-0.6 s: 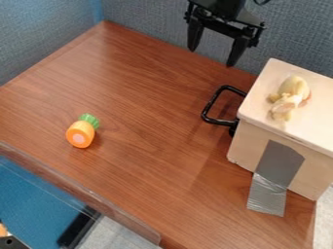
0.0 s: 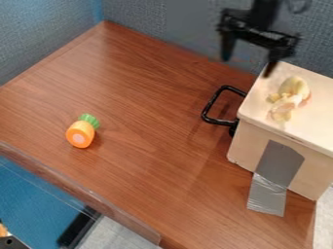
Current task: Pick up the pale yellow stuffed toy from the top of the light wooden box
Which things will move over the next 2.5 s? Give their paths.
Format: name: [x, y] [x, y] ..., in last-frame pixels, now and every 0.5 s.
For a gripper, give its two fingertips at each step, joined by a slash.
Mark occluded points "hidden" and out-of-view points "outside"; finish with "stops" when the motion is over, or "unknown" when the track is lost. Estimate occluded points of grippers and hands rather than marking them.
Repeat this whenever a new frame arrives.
pale yellow stuffed toy: [289, 98] [289, 98] [288, 98] [269, 93] [190, 73] [126, 64]
black robot gripper: [225, 61]/[265, 77] [273, 83]/[316, 104] [274, 98]/[310, 117] [252, 98]/[274, 109] [179, 76]/[194, 81] [117, 69]/[131, 72]

